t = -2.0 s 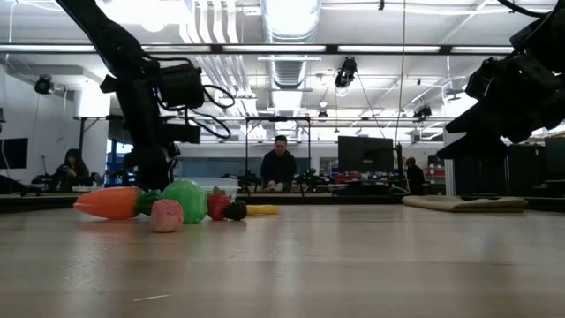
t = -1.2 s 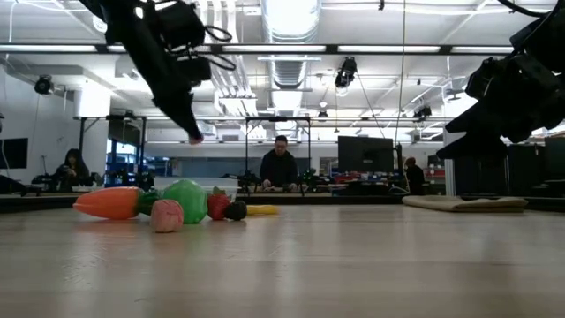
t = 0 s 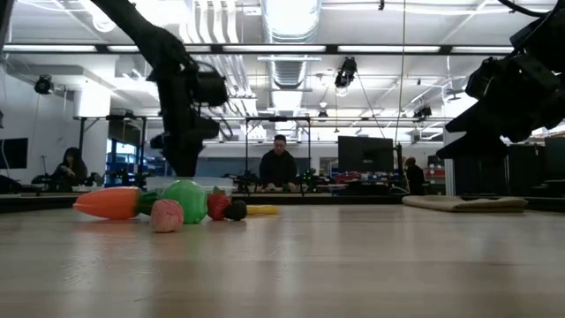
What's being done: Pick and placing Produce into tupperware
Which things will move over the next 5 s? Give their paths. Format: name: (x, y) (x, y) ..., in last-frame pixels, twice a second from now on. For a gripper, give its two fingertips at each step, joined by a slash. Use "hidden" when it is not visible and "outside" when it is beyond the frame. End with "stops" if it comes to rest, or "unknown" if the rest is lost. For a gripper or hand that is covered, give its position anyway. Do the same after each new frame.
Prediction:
robot's left gripper: (183, 178)/(188, 178) (185, 144)/(177, 140) (202, 148)/(191, 150) (195, 166)/(180, 168) (191, 183)/(178, 187) (196, 173)/(185, 177) (199, 176)/(188, 181) (200, 176)/(194, 179) (197, 178)/(187, 184) (189, 185)/(178, 191) (200, 175)/(191, 182)

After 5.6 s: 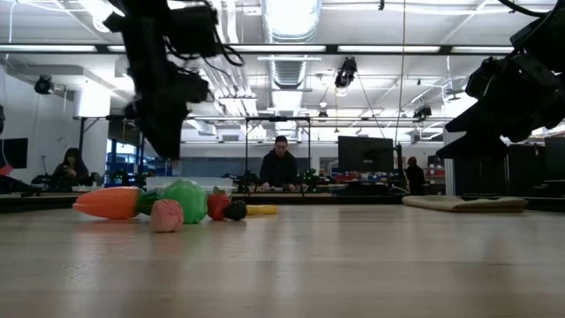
robot's left gripper: (166, 156)/(174, 156) (165, 156)/(184, 152) (161, 158)/(181, 152) (165, 157)/(184, 151) (165, 158)/(183, 153) (144, 166)/(180, 161) (153, 180)/(189, 178) (166, 177)/(200, 175) (163, 188)/(197, 188) (161, 195)/(195, 196) (164, 199)/(191, 201)

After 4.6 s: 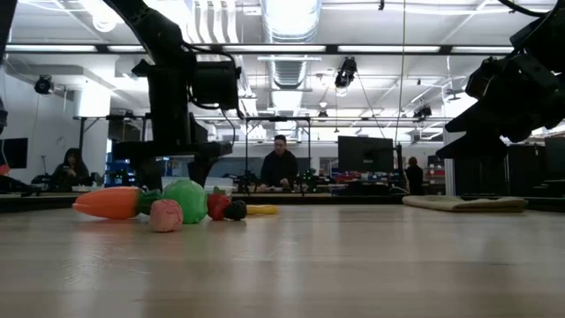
striped purple toy onion: hidden hidden hidden (205, 137) (198, 158) (190, 178) hidden hidden hidden hidden hidden
robot's left gripper: (160, 198)/(193, 199) (167, 199)/(193, 200) (183, 174)/(209, 169) (194, 133)/(217, 126) (181, 171)/(203, 170) (176, 183)/(197, 182) (182, 189)/(203, 188) (181, 187)/(207, 186) (185, 178)/(213, 174) (176, 132)/(182, 122) (120, 141)/(96, 129)

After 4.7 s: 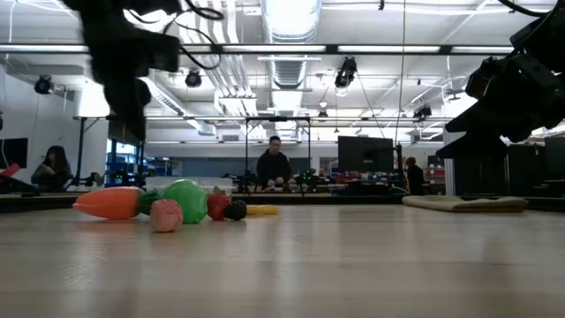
orange toy carrot: (117, 203) (117, 203) (117, 203) (117, 203) (129, 182) (155, 130) (177, 119) (184, 159) (181, 173) hidden hidden
robot's left gripper: (143, 135)/(138, 120) (116, 158)/(83, 155) (126, 188)/(97, 195) (124, 198)/(107, 204) (130, 195)/(118, 200) (177, 102)/(181, 105) (162, 127)/(176, 126) (176, 164)/(189, 164) (171, 171)/(190, 173) (221, 113)/(225, 101) (246, 139)/(253, 132)

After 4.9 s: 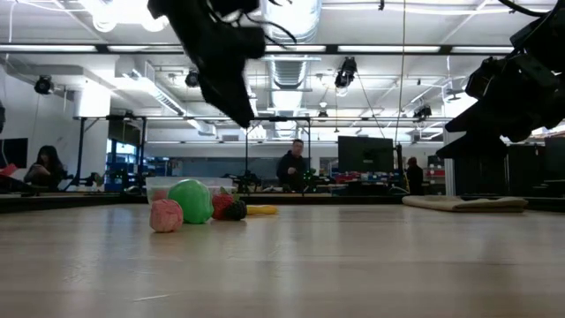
robot's left gripper: (245, 125)/(248, 118) (251, 175)/(262, 173) (240, 199)/(250, 202) (248, 199)/(258, 201) (243, 206)/(253, 209) (248, 201)/(251, 202) (254, 164)/(255, 164) (254, 179)/(257, 180) (251, 186)/(254, 186) (251, 205)/(255, 206) (248, 208)/(250, 209)

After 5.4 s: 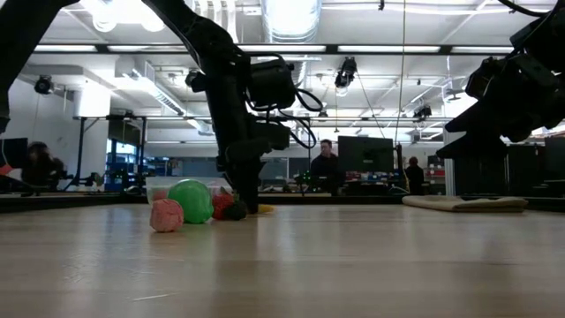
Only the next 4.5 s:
yellow toy corn: (254, 208) (259, 186) (254, 154) (228, 136) (204, 152) hidden hidden hidden hidden hidden
robot's left gripper: (247, 210)/(248, 210) (244, 202)/(245, 202) (264, 147)/(264, 147) (220, 134)/(220, 134) (189, 172)/(190, 172) (191, 179)/(203, 178) (203, 145)/(201, 141) (167, 153)/(167, 145) (77, 128)/(46, 106) outside

